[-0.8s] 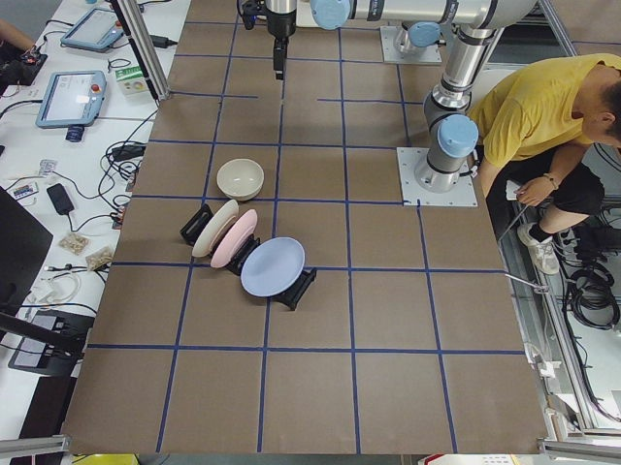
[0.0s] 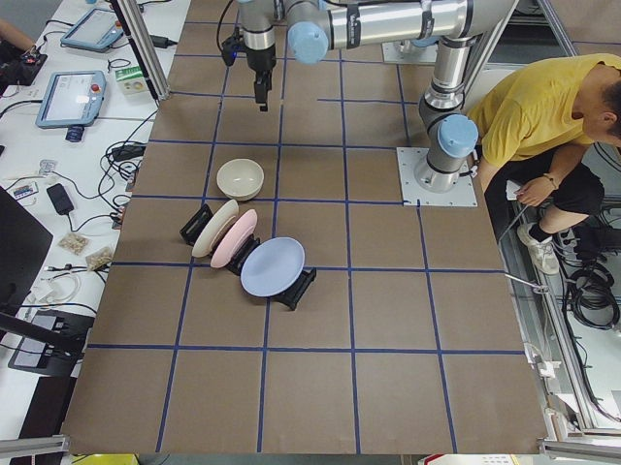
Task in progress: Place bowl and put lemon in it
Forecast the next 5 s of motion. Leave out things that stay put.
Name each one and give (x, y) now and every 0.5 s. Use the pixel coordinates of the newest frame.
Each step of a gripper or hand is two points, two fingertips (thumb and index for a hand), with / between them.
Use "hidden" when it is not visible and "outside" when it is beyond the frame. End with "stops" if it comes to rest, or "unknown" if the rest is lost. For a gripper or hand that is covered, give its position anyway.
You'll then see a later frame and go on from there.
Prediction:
cream bowl: (240, 179) (240, 179) (240, 179) (240, 179) (240, 178) (240, 160) (242, 119) (261, 99) (276, 86) stops
yellow lemon: hidden hidden (271, 6) (271, 6) (271, 6) (271, 6) (271, 6) (272, 3) (274, 6) (276, 26) (278, 46)
green-handled reacher stick: (508, 275) (508, 275) (510, 273) (525, 244) (541, 218) (538, 217) (536, 219) (535, 220) (535, 221) (540, 223) (544, 225)
left gripper: (264, 110)/(263, 104) (247, 155)/(247, 147) (231, 197)/(232, 187) (232, 197)/(233, 191) (232, 196)/(233, 192) (232, 180)/(233, 176) (237, 139)/(238, 135) (257, 118)/(258, 114) (272, 103)/(272, 99) (269, 100)/(269, 95) (266, 97)/(266, 91)
right gripper: outside outside outside outside outside (267, 5)/(269, 0) (267, 8)/(269, 2) outside outside outside (276, 60)/(277, 52)
hand on the left: outside outside outside outside (534, 190)/(538, 200) (530, 150)/(526, 162) (512, 147)/(509, 161) (502, 148)/(498, 160) (500, 151)/(496, 162) (518, 160)/(516, 172) (536, 170)/(536, 183)
hand on the right: (516, 192)/(518, 201) (516, 192)/(518, 201) (516, 193)/(519, 202) (528, 205)/(529, 217) (538, 207)/(536, 220) (528, 199)/(526, 209) (522, 192)/(520, 202) (518, 192)/(516, 200) (518, 194)/(516, 202) (527, 200)/(525, 211) (537, 207)/(535, 220)

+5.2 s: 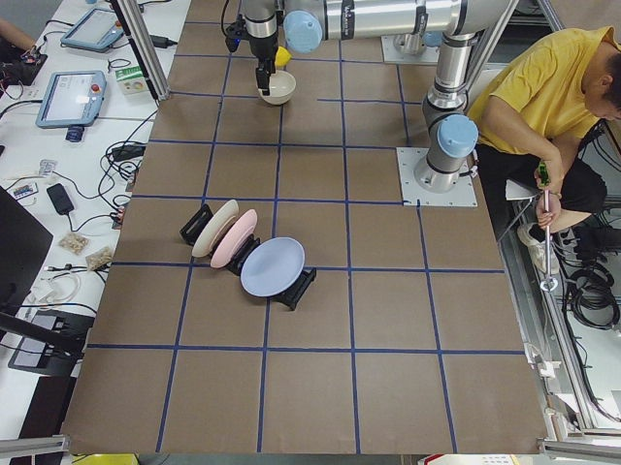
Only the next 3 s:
yellow lemon: (279, 56) (279, 67) (279, 77) (279, 86) stops
green-handled reacher stick: (546, 226) (537, 237) (528, 247) (521, 256) (521, 256) (519, 259) (517, 262)
left gripper: (265, 96)/(265, 89) (268, 94)/(268, 87) (271, 92)/(271, 85) (273, 91)/(273, 84) (273, 91)/(273, 84) (274, 84)/(274, 77) (275, 76)/(275, 70)
right gripper: (276, 60)/(277, 52) (276, 71)/(277, 63) (276, 81)/(277, 73) (275, 89)/(276, 81) (275, 88)/(276, 78) (275, 74)/(276, 65) (275, 60)/(276, 52)
hand on the left: (545, 174)/(545, 188) (530, 194)/(532, 207) (514, 214)/(518, 225) (502, 229)/(507, 239) (502, 229)/(507, 240) (503, 234)/(504, 242) (503, 238)/(502, 245)
hand on the right: (541, 210)/(540, 224) (533, 214)/(531, 226) (525, 218)/(523, 228) (518, 216)/(516, 224) (513, 198)/(513, 204) stops

